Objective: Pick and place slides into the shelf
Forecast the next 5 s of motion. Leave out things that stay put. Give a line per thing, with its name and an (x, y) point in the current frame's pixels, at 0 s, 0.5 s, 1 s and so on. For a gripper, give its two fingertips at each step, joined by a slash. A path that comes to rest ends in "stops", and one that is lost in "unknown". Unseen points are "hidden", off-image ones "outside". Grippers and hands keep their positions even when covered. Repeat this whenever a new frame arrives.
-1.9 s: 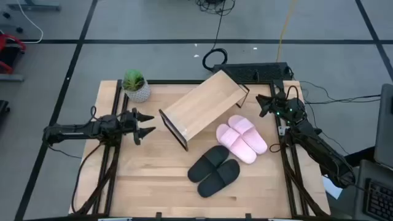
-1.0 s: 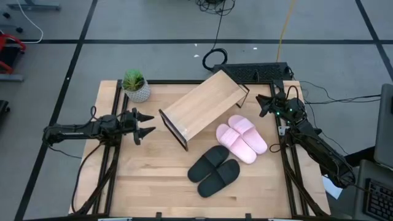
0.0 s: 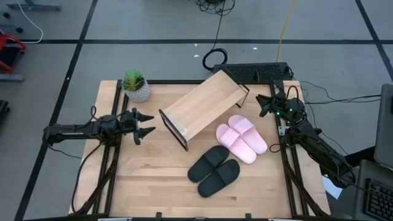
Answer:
robot's left gripper: (155, 118)/(156, 128) (154, 117)/(156, 127) (139, 96)/(138, 101) (131, 96)/(124, 103) (140, 98)/(132, 108) (180, 130)/(174, 144) (206, 168)/(206, 186) (204, 194)/(209, 207) (212, 191)/(219, 203) (218, 179)/(222, 194) (213, 171)/(213, 185)
robot's right gripper: (255, 99)/(257, 98) (255, 98)/(257, 97) (272, 89)/(271, 87) (296, 94)/(295, 90) (318, 106)/(317, 99) (317, 107)/(316, 100) (318, 107)/(316, 101) (318, 107)/(316, 101) (312, 115)/(309, 109) (310, 114)/(307, 108) (301, 116)/(298, 111)

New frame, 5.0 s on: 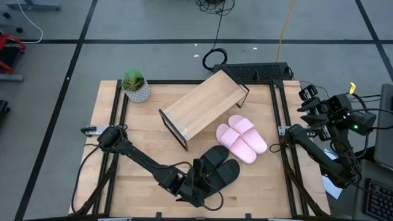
robot's left gripper: (213, 171)/(213, 185) (216, 160)/(213, 173) (215, 160)/(212, 171) (214, 153)/(212, 163) (214, 150)/(212, 161) (216, 152)/(214, 163) (216, 152)/(215, 164) (217, 150)/(214, 161) (215, 149)/(212, 159) (216, 159)/(216, 160) (214, 154)/(214, 154)
robot's right gripper: (301, 116)/(298, 111) (294, 113)/(292, 108) (294, 113)/(291, 108) (294, 113)/(291, 108) (294, 113)/(291, 108) (293, 113)/(291, 108) (293, 113)/(291, 108) (293, 113)/(291, 108) (293, 113)/(291, 108) (293, 112)/(290, 107) (290, 110)/(287, 105)

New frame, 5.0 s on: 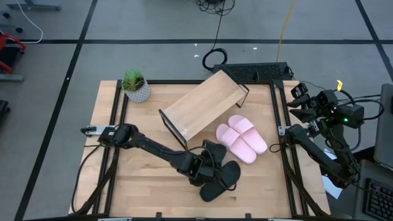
black slide sandal: (208, 165) (225, 143) (216, 89) (212, 81) (214, 89) (221, 95) (203, 75) (193, 75) (191, 83) (194, 91) (197, 99)
robot's left gripper: (214, 154)/(214, 154) (223, 127)/(223, 127) (203, 79)/(203, 79) (202, 70)/(202, 70) (206, 78)/(206, 78) (213, 85)/(213, 85) (194, 61)/(194, 61) (191, 62)/(191, 62) (194, 72)/(194, 72) (185, 85)/(185, 85) (190, 90)/(190, 90)
robot's right gripper: (290, 110)/(287, 105) (290, 108)/(288, 104) (290, 108)/(288, 103) (289, 108)/(287, 103) (288, 108)/(286, 103) (288, 108)/(286, 103) (286, 106)/(284, 101) (276, 91)/(275, 87) (274, 87)/(273, 83) (270, 82)/(270, 78) (270, 84)/(269, 80)

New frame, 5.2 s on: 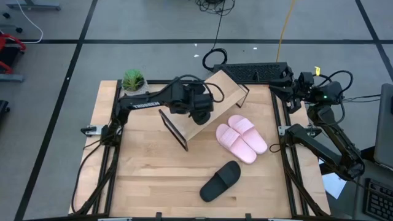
black slide sandal: (198, 102) (198, 103) (198, 105) (198, 106) (199, 107) (200, 107) (203, 99) (204, 97) (203, 95) (203, 93) (204, 91)
robot's left gripper: (190, 91)/(190, 91) (190, 91)/(190, 91) (190, 90)/(190, 90) (192, 94)/(192, 94) (195, 100)/(195, 100) (194, 94)/(194, 94) (196, 86)/(196, 86) (199, 85)/(199, 85) (197, 82)/(197, 82) (197, 79)/(197, 79) (198, 79)/(198, 79)
robot's right gripper: (269, 86)/(268, 82) (265, 95)/(263, 91) (240, 103)/(238, 99) (228, 101)/(225, 96) (222, 105)/(217, 98) (216, 106)/(212, 98) (210, 98)/(211, 89) (210, 95)/(213, 86) (209, 92)/(212, 82) stops

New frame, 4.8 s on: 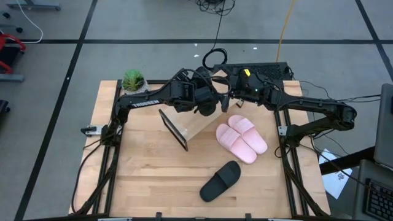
black slide sandal: (204, 91) (204, 91) (204, 91) (205, 93) (208, 95) (209, 93) (210, 92) (209, 92) (202, 101) (189, 111) (184, 111)
robot's left gripper: (198, 79)/(198, 79) (198, 78)/(198, 78) (198, 79)/(198, 79) (198, 79)/(198, 79) (204, 83)/(204, 83) (206, 83)/(206, 83) (208, 84)/(209, 85) (206, 79)/(209, 82) (175, 63)/(178, 67) (163, 78)/(167, 82) (162, 80)/(165, 84)
robot's right gripper: (208, 90)/(212, 80) (208, 90)/(212, 80) (209, 91)/(212, 81) (208, 90)/(211, 79) (208, 85)/(212, 75) (211, 81)/(213, 75) (212, 78)/(212, 78) (213, 77)/(213, 77) (204, 89)/(204, 89) (189, 95)/(189, 95) (186, 98)/(186, 98)

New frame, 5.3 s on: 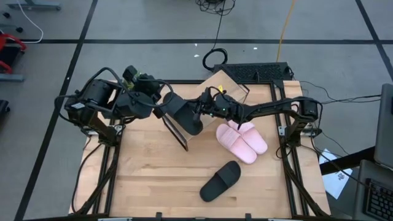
black slide sandal: (183, 114) (183, 114) (183, 115) (182, 117) (182, 117) (183, 117) (183, 118) (182, 120) stops
robot's right gripper: (184, 100)/(184, 100) (184, 102)/(184, 101) (184, 101)/(184, 101) (182, 104)/(182, 104) (183, 105)/(183, 105) (184, 107)/(185, 106) (184, 107)/(185, 107) (184, 111)/(185, 108) stops

